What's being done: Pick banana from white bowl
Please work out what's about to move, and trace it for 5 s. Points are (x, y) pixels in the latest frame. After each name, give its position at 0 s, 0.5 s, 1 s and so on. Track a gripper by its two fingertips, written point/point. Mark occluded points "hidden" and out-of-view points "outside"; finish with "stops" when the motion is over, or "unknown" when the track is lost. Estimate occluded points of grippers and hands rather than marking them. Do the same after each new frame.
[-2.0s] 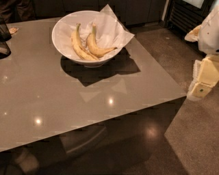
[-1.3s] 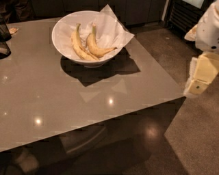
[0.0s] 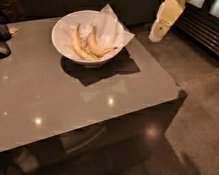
robot gripper: (154, 40)/(163, 5) (140, 34)/(152, 3) (128, 29)/(140, 2) (120, 28)/(131, 3) (108, 29)/(116, 7) (106, 28)/(111, 8) (104, 27)/(107, 10) (101, 32)/(103, 14) (99, 34)/(100, 16) (97, 38)/(99, 20) (96, 42)/(98, 24)

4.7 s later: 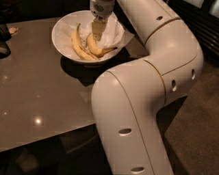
robot gripper: (97, 40)/(99, 22) (96, 44)/(98, 25) (96, 46)/(97, 28) (96, 48)/(98, 31) (97, 50)/(98, 33) (97, 51)/(98, 34) (96, 51)/(98, 35) (96, 52)/(98, 36) (96, 52)/(98, 36) stops

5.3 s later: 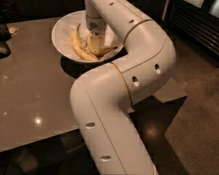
yellow banana: (97, 46) (97, 46) (97, 46) (97, 46) (98, 45) (98, 43) (100, 40) (102, 37) (102, 36) (101, 35) (99, 33)
robot gripper: (95, 54)/(97, 38) (95, 55)/(97, 39) (95, 55)/(98, 40) (97, 55)/(99, 42) (98, 55)/(100, 46) (98, 53)/(100, 45) (100, 48)/(102, 40) (104, 45)/(105, 37) (104, 44)/(105, 35) (103, 43)/(105, 34) (103, 42)/(104, 33)

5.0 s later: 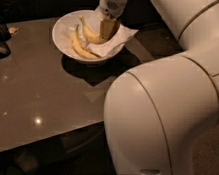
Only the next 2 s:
yellow banana: (99, 33) (97, 33) (96, 36) (94, 39) (92, 42)
robot gripper: (103, 42)/(104, 33) (102, 42)/(103, 33) (100, 45)/(102, 36) (97, 49)/(100, 39) (95, 54)/(98, 43)

